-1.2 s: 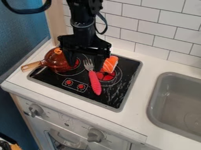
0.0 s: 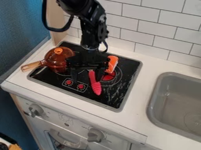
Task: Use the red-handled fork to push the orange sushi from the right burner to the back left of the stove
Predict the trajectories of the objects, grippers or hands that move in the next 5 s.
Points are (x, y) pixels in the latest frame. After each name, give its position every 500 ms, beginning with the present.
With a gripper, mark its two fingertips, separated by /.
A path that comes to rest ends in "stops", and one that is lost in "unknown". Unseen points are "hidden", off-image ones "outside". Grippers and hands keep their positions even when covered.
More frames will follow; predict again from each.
red-handled fork: (93, 77) (95, 77) (96, 77) (104, 77) (115, 76) (127, 75) (140, 78) (129, 72) (117, 67) (106, 63) (95, 56)
orange salmon sushi: (110, 64) (110, 64) (110, 64) (110, 64) (110, 64) (110, 64) (110, 64) (108, 63) (97, 59) (87, 55) (77, 49)
black robot gripper: (75, 82)/(98, 81) (81, 84)/(100, 83) (88, 85)/(103, 84) (98, 85)/(111, 83) (111, 84)/(123, 81) (124, 83)/(135, 79) (139, 86)/(149, 81) (130, 80)/(139, 74) (116, 73)/(125, 67) (106, 68)/(114, 61) (95, 62)/(103, 55)

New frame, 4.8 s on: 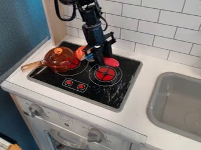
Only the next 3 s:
red-handled fork: (101, 60) (91, 53) (95, 59) (99, 64) (99, 66) (99, 68) (99, 68)
orange salmon sushi: (82, 53) (73, 46) stops
black robot gripper: (101, 66)/(109, 59) (91, 59)/(98, 53) (94, 64)/(102, 59) (97, 70)/(106, 65) (95, 72)/(106, 67) (93, 74)/(108, 69) (92, 75)/(109, 69)

